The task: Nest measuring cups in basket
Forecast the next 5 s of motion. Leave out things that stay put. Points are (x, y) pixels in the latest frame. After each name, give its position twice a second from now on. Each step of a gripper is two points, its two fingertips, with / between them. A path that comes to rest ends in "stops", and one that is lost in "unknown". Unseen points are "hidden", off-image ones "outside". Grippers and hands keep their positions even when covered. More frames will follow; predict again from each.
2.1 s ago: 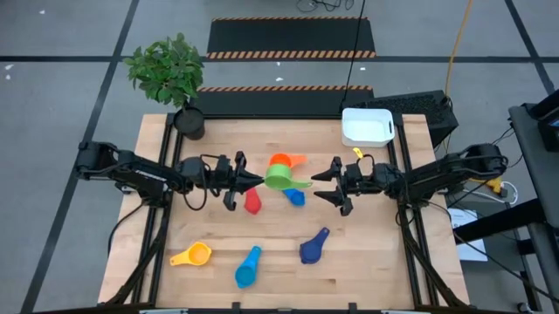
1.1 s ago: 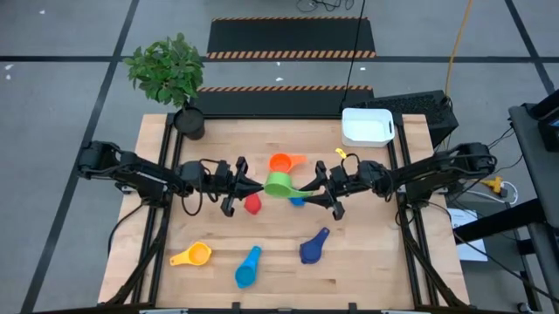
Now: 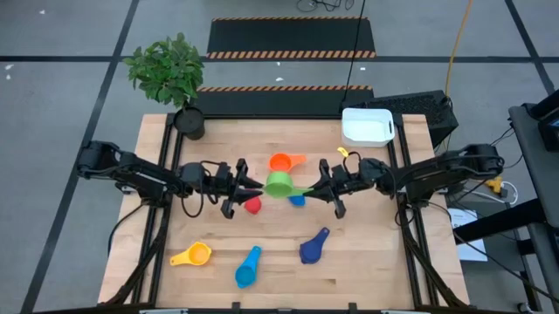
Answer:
green measuring cup: (283, 185) (286, 165) (282, 164) (276, 170) (278, 167) (279, 163) stops
robot's left gripper: (265, 188)/(263, 194) (258, 171)/(258, 182) (249, 168)/(251, 180) (249, 171)/(250, 183) (249, 173)/(249, 185) stops
robot's right gripper: (303, 192)/(303, 192) (305, 175)/(305, 174) (298, 170)/(298, 170) (292, 165)/(292, 165) (294, 164)/(294, 164) (294, 161)/(294, 161) (294, 161)/(294, 161) (294, 161)/(294, 161) (295, 162)/(295, 161) (298, 161)/(298, 158) (301, 165)/(301, 162)

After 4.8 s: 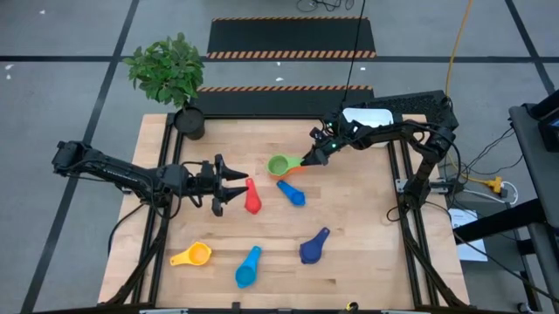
robot's right gripper: (300, 164)/(300, 161) (305, 167)/(306, 163) (310, 171)/(312, 165) (307, 179)/(309, 166) (300, 180)/(304, 163) (299, 176)/(303, 161) (292, 180)/(294, 164) (297, 176)/(298, 164) (298, 172)/(299, 166) (298, 173)/(299, 165) (303, 172)/(304, 160)

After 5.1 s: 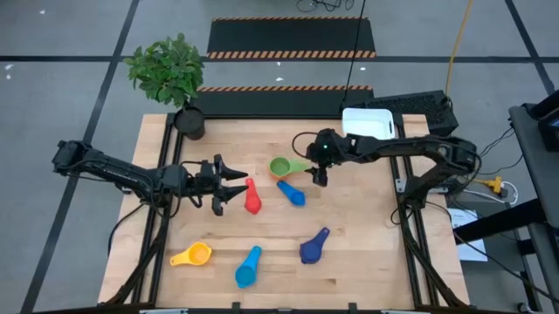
navy measuring cup: (313, 249) (313, 249) (313, 249) (313, 249) (313, 249) (313, 249) (313, 249) (313, 249) (312, 248) (309, 244) (305, 240)
robot's left gripper: (249, 176)/(249, 188) (246, 186)/(245, 199) (260, 197)/(260, 212) (283, 216)/(282, 232) (285, 219)/(285, 235) (284, 224)/(283, 240) stops
robot's right gripper: (305, 171)/(306, 159) (311, 186)/(312, 174) (320, 220)/(318, 208) (327, 231)/(327, 221) (327, 225)/(330, 215) (325, 231)/(328, 222) (322, 237)/(323, 228) (324, 239)/(326, 231) (326, 237)/(326, 233) (325, 232)/(325, 232) (318, 222)/(318, 222)

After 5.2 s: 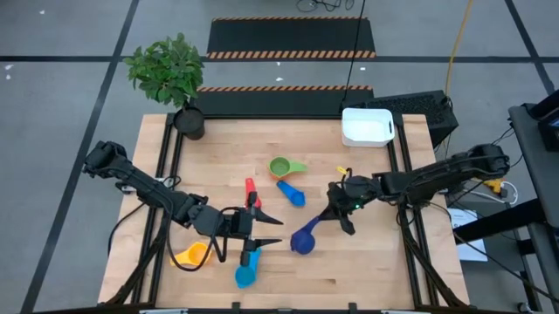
navy measuring cup: (304, 238) (298, 212) (292, 186) (285, 171) (278, 163) (276, 166) (276, 165) stops
robot's left gripper: (284, 225)/(282, 241) (284, 219)/(283, 234) (275, 190)/(276, 205) (263, 174)/(265, 188) (254, 161)/(259, 173) stops
robot's right gripper: (319, 219)/(319, 219) (320, 202)/(320, 202) (316, 170)/(316, 170) (303, 154)/(303, 154) (297, 153)/(297, 153) (295, 157)/(295, 157) stops

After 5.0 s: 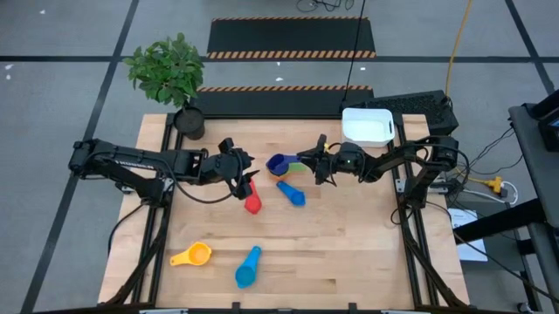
robot's right gripper: (296, 158)/(296, 154) (297, 158)/(297, 152) (297, 158)/(298, 152) (303, 157)/(303, 151) (309, 149)/(310, 143) (308, 153)/(310, 146) (300, 168)/(301, 156) (294, 174)/(296, 158) (294, 178)/(295, 161) (295, 176)/(296, 161) (295, 175)/(295, 166)

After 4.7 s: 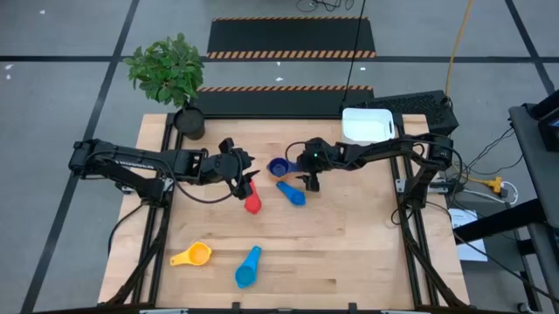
robot's left gripper: (255, 158)/(260, 170) (255, 158)/(259, 170) (255, 158)/(259, 170) (257, 171)/(261, 184) (239, 194)/(243, 207) (229, 209)/(234, 220) (224, 230)/(226, 243) (208, 259)/(210, 271) (177, 255)/(183, 266) (176, 249)/(182, 262) (176, 242)/(183, 264)

